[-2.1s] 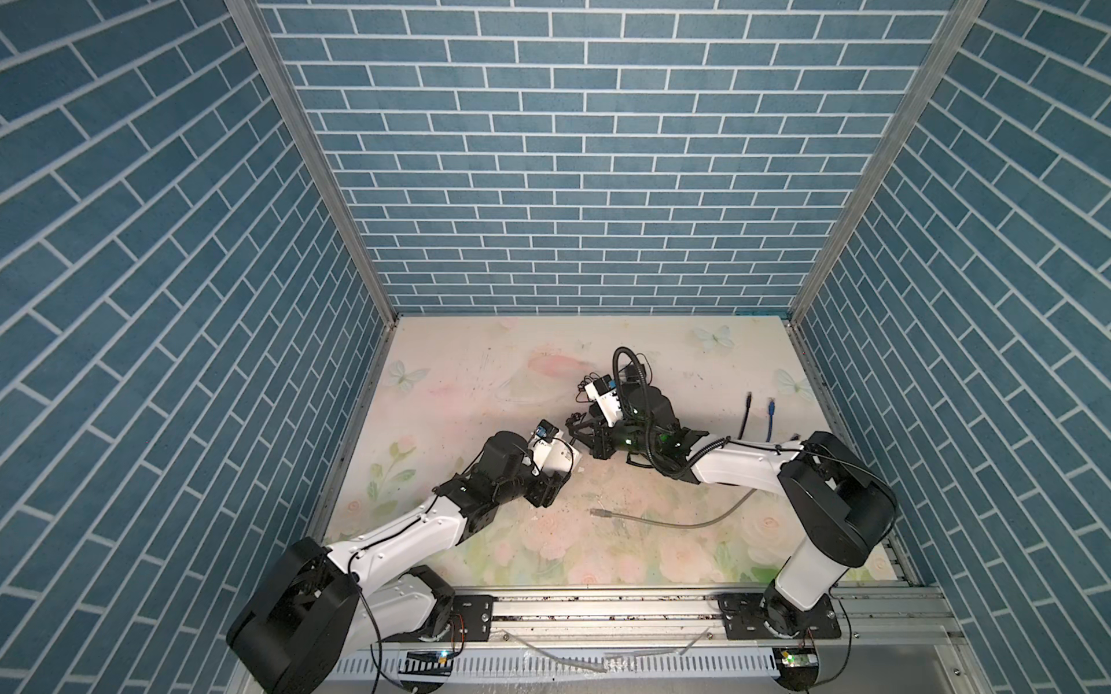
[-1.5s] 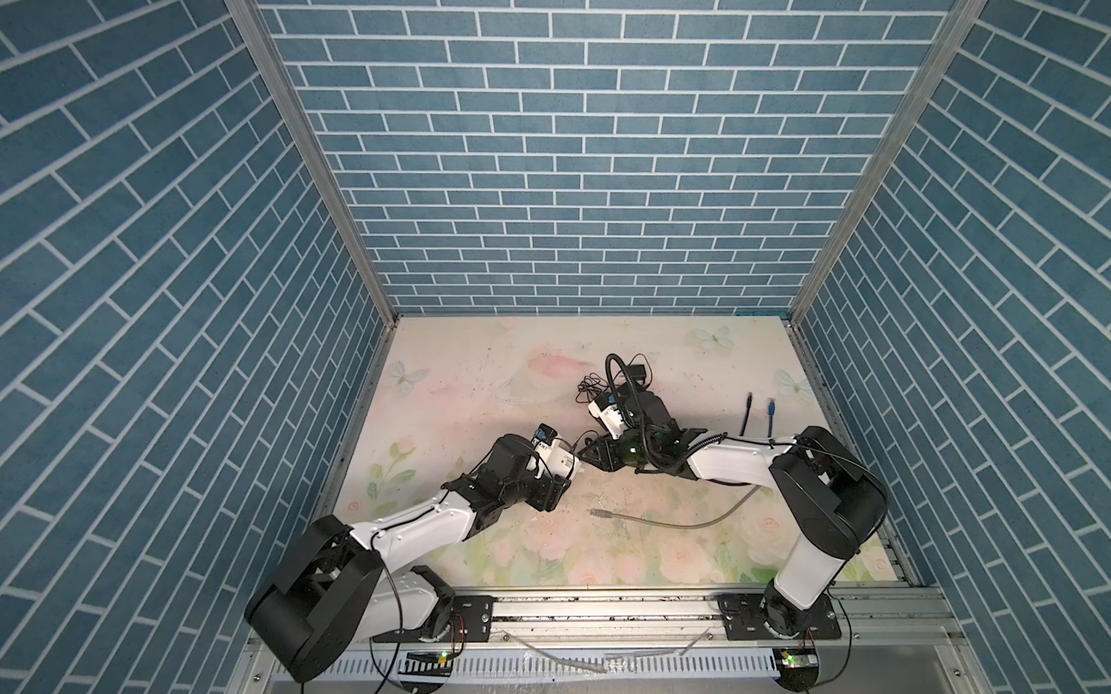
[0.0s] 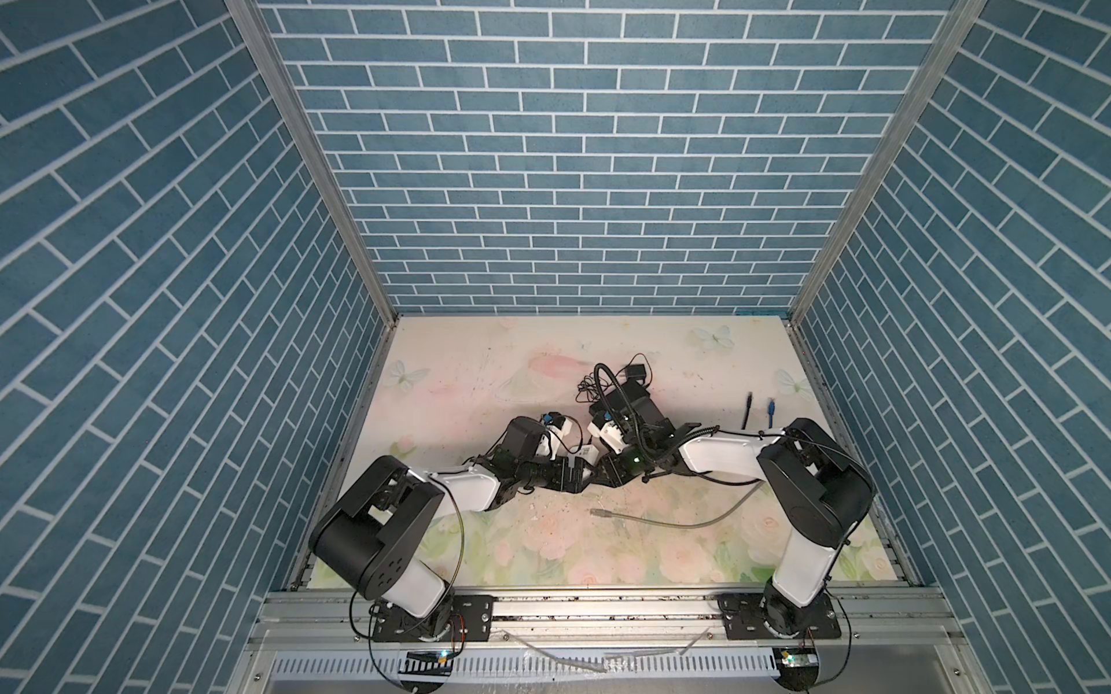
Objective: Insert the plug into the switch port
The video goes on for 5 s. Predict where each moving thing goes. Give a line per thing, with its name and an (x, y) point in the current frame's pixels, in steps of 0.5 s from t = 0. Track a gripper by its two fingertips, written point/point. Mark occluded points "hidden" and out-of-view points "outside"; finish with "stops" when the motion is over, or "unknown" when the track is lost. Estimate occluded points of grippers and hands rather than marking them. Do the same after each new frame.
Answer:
robot's left gripper: (567, 469)/(598, 474) (565, 465)/(596, 472) (559, 473)/(591, 481) (546, 471)/(581, 477) (539, 470)/(575, 473) (530, 466)/(570, 465) (554, 459)/(597, 464) (554, 472)/(597, 476) (565, 475)/(598, 479) (576, 470)/(607, 473) (583, 461)/(610, 463)
robot's right gripper: (589, 480)/(597, 476) (584, 473)/(591, 468) (586, 455)/(594, 450) (576, 444)/(583, 439) (581, 441)/(589, 436) (596, 464)/(605, 458) (622, 431)/(636, 425) (645, 422)/(660, 418) (648, 422)/(663, 418) (636, 424)/(650, 420) (620, 429)/(631, 426)

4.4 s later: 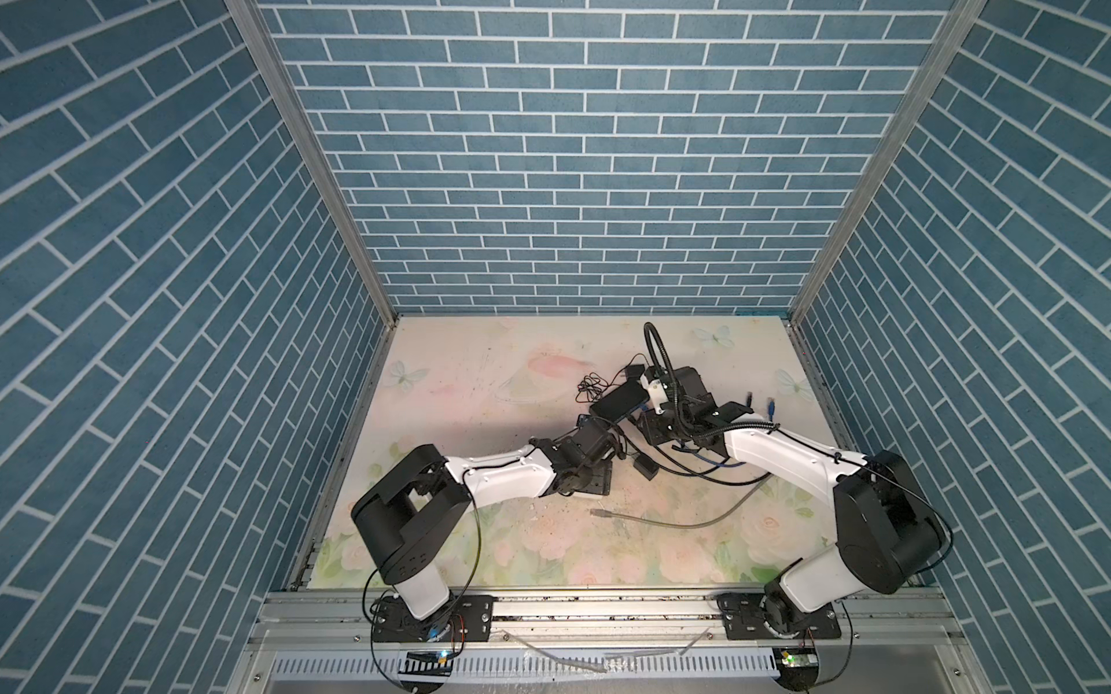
white network switch: hidden (599, 455) (600, 452) (601, 450) (601, 449) (602, 444) (602, 437) stops
robot's left gripper: (575, 474)/(606, 477) (583, 461)/(611, 462) (586, 454)/(613, 458) (590, 448)/(616, 453) (582, 447)/(616, 454) (588, 437)/(628, 457) (590, 441)/(626, 467) (590, 440)/(623, 463) (591, 449)/(625, 473) (592, 449)/(614, 465) (600, 445)/(610, 454)
robot's right gripper: (639, 424)/(653, 420) (621, 429)/(633, 425) (615, 431)/(626, 432) (612, 429)/(619, 431) (610, 427)/(615, 429) (613, 427)/(619, 429) (615, 424)/(621, 427) (616, 424)/(622, 426) stops

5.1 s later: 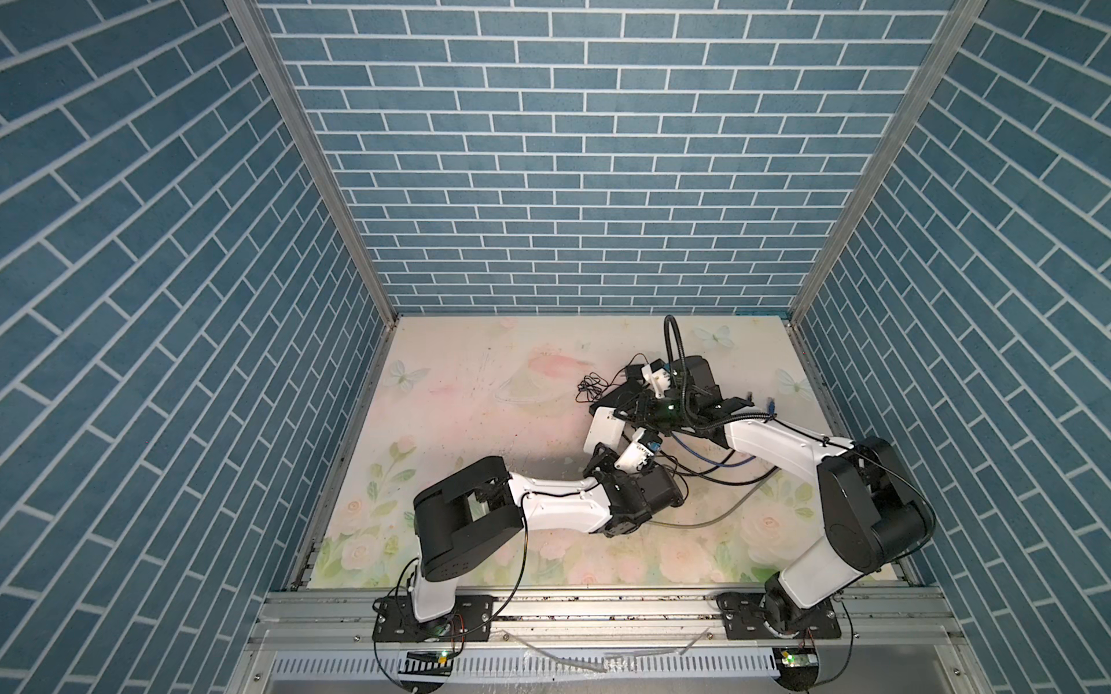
white network switch: (604, 430) (604, 435) (595, 432) (588, 430) (583, 430) (580, 432) stops
robot's left gripper: (599, 445)/(609, 452) (599, 449)/(608, 457) (585, 457)/(596, 461) (576, 459)/(587, 460) (558, 462)/(580, 461) (547, 459)/(572, 456) (533, 453)/(571, 453) (516, 455)/(556, 453) (514, 447)/(554, 448) (509, 440)/(550, 444) (512, 438)/(553, 445)
robot's right gripper: (615, 414)/(620, 417) (617, 419)/(622, 423) (619, 432)/(627, 433) (622, 430)/(630, 428) (626, 448)/(634, 443) (615, 476)/(621, 465) (608, 512)/(610, 502) (607, 522)/(608, 511) (605, 518)/(606, 509) (604, 517)/(605, 512) (605, 504)/(605, 500)

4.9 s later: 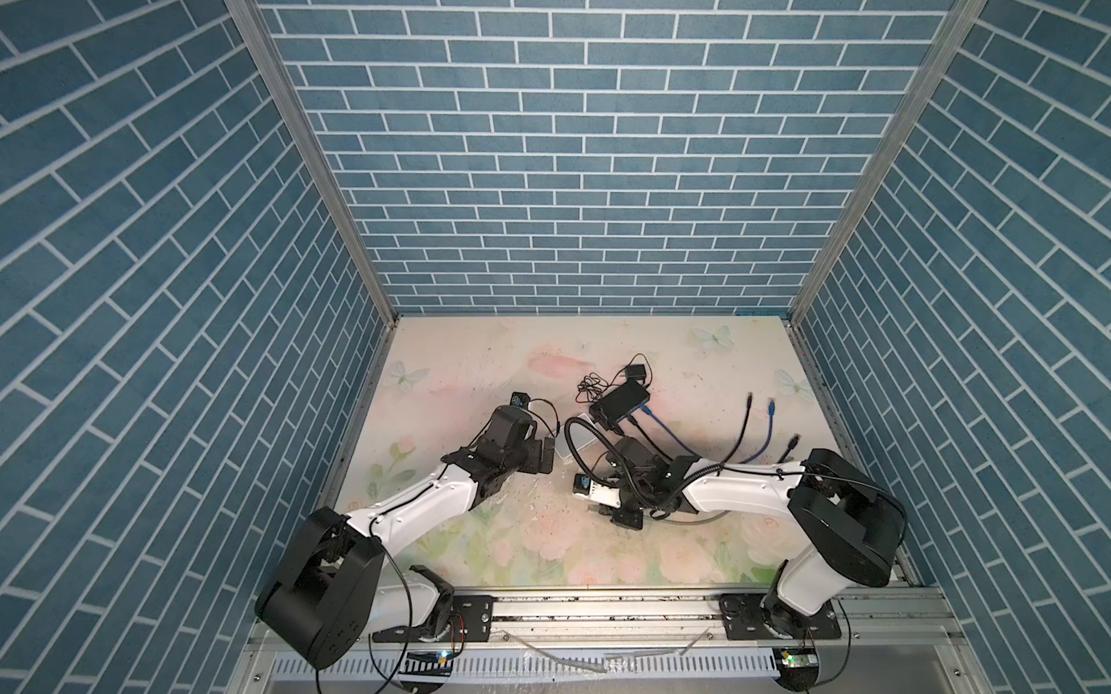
white network switch: (575, 434) (575, 434) (578, 435) (581, 435) (581, 437) (576, 441) (573, 444) (573, 450) (574, 459) stops
grey ethernet cable: (694, 522) (713, 514) (722, 515) (722, 515) (722, 517) (722, 517) (712, 525) (705, 525) stops
robot's left gripper: (510, 440)/(551, 446) (521, 421)/(561, 434) (531, 424)/(567, 446) (553, 429)/(582, 457) (554, 436)/(580, 462) (550, 449)/(573, 469) (550, 452)/(575, 467) (553, 462)/(579, 475) (549, 473)/(575, 486) (546, 470)/(583, 486) (539, 457)/(575, 464)
robot's right gripper: (603, 511)/(604, 507) (617, 473)/(620, 470) (635, 455)/(638, 452) (635, 457)/(638, 454) (632, 458)/(635, 456) (629, 458)/(632, 456) (613, 478)/(615, 475) stops

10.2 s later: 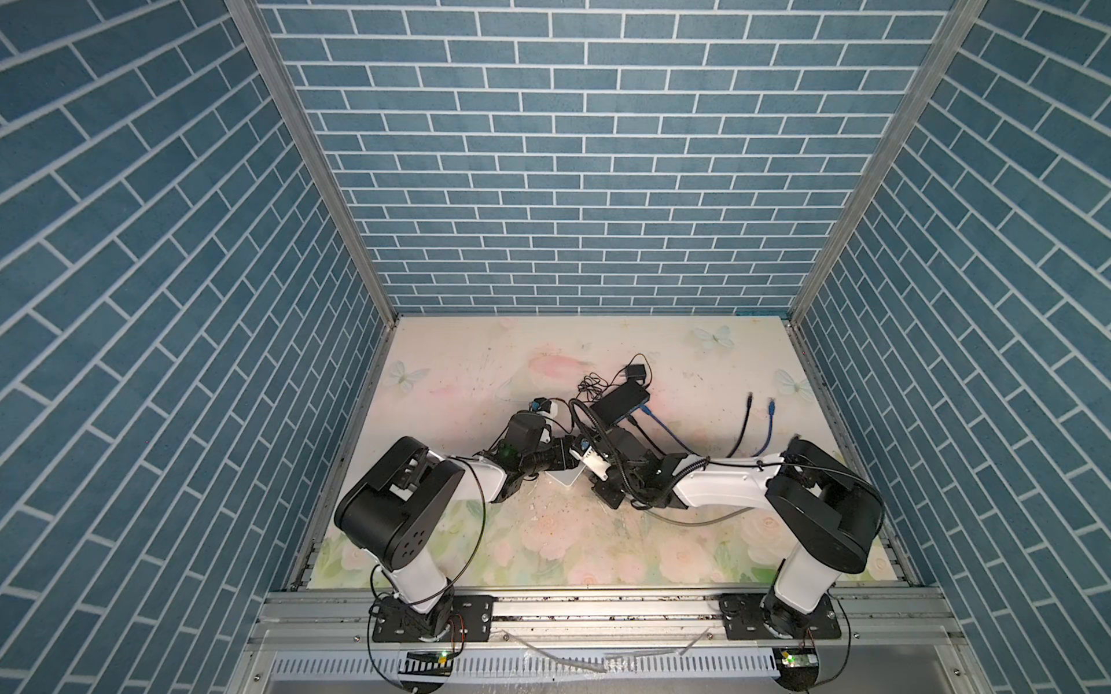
white network switch: (566, 465) (566, 460) (566, 457) (565, 455) (563, 451) (563, 445) (566, 437) stops
grey ethernet cable: (691, 522) (689, 519) (689, 516) (689, 512) (687, 508) stops
robot's left gripper: (562, 450)/(586, 448) (564, 446)/(587, 444) (565, 441)/(588, 439) (565, 440)/(588, 441) (561, 437)/(590, 438) (551, 439)/(584, 438) (544, 428)/(576, 423) (514, 413)/(552, 408) (442, 426)/(486, 415) (428, 423)/(473, 416) (429, 416)/(474, 414)
robot's right gripper: (593, 478)/(595, 475) (592, 472)/(594, 469) (589, 467)/(591, 464) (587, 464)/(589, 461) (584, 459)/(586, 456) (580, 456)/(582, 453) (588, 450)/(590, 448) (587, 447)/(600, 431) (669, 395)/(691, 386) (743, 418)/(770, 418) (739, 412)/(778, 416)

